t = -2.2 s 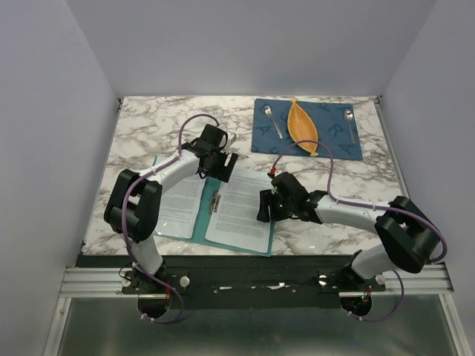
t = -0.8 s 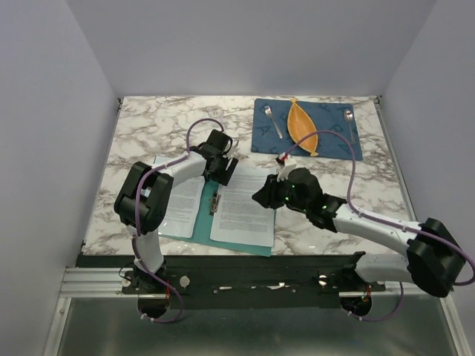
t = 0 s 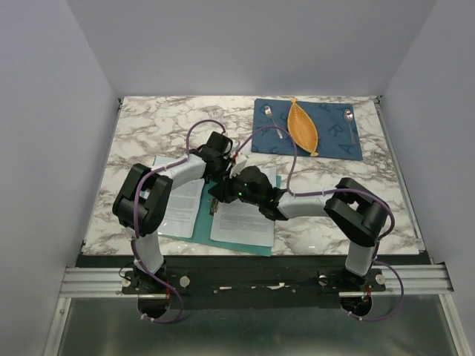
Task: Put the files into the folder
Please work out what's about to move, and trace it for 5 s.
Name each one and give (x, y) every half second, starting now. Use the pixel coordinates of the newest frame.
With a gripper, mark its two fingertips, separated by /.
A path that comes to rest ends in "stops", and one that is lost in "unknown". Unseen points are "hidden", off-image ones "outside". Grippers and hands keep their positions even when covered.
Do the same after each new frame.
robot's left gripper: (209, 174)/(225, 183) (209, 174)/(225, 183) (209, 174)/(225, 183) (208, 175)/(224, 184) (208, 175)/(224, 184) (207, 175)/(223, 184) (206, 175)/(222, 184) (206, 175)/(222, 185) (204, 173)/(221, 182) (197, 152)/(218, 162) (147, 156)/(170, 159)
robot's right gripper: (209, 191)/(211, 189) (206, 195)/(207, 195) (206, 198)/(206, 198) (202, 209)/(202, 209) (202, 212)/(202, 212) (205, 209)/(205, 209) (206, 210)/(206, 210) (204, 210)/(204, 210) (204, 206)/(204, 206) (200, 189)/(205, 188) (209, 202)/(220, 199)

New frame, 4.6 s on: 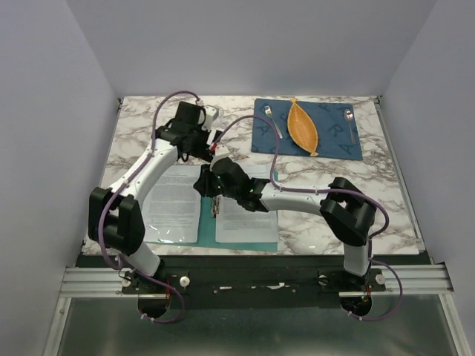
teal folder: (209, 208) (209, 208) (209, 208) (209, 208) (209, 208) (212, 207) (212, 207) (213, 208) (218, 207) (220, 201) (217, 196)
stack of printed white sheets: (246, 204) (246, 204) (246, 204) (246, 204) (246, 204) (250, 201) (249, 201) (250, 201) (255, 197) (258, 193) (257, 191)
robot's left gripper: (191, 148)/(213, 156) (140, 165)/(162, 167) (132, 182)/(152, 183) (129, 190)/(147, 190) (131, 193)/(149, 194) (132, 197)/(149, 197) (131, 197)/(149, 198) (128, 191)/(146, 190) (124, 187)/(142, 185) (131, 190)/(147, 188) (137, 189)/(152, 187)
robot's right gripper: (196, 185)/(201, 184) (209, 201)/(220, 199) (210, 204)/(219, 202) (208, 208)/(215, 207) (212, 208)/(217, 207) (215, 206)/(220, 205) (215, 204)/(218, 204) (217, 205)/(217, 205) (226, 203)/(226, 203) (226, 191)/(226, 191) (226, 188)/(226, 188)

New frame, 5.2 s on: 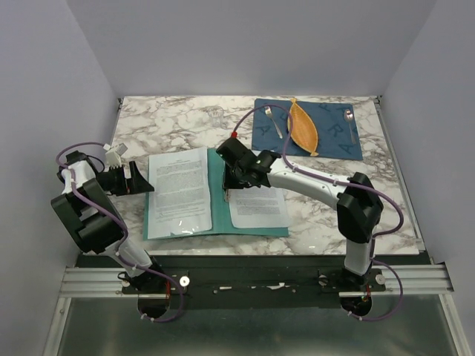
teal folder: (215, 194) (215, 191) (213, 192) (212, 191) (206, 190) (198, 190) (197, 188) (211, 189) (220, 191) (221, 196) (221, 196)
stack of printed white sheets: (256, 190) (255, 188) (255, 190) (256, 192) (248, 192) (236, 192) (234, 192) (230, 192) (228, 192) hidden hidden
robot's left gripper: (140, 190)/(153, 187) (149, 186)/(160, 184) (152, 185)/(160, 183) (154, 183)/(155, 182) (151, 178)/(151, 178) (142, 178)/(142, 178) (149, 168)/(152, 168) (181, 154)/(197, 157) (227, 166)/(238, 170) (191, 150)/(211, 160) (164, 172)/(188, 179)
robot's right gripper: (226, 185)/(226, 185) (224, 182)/(224, 182) (225, 185)/(225, 185) (225, 188)/(225, 188) (215, 194)/(228, 195) (249, 181)/(265, 185) (253, 196)/(268, 200) (245, 195)/(258, 198) (244, 194)/(258, 198) (269, 195)/(286, 198) (269, 190)/(287, 189)

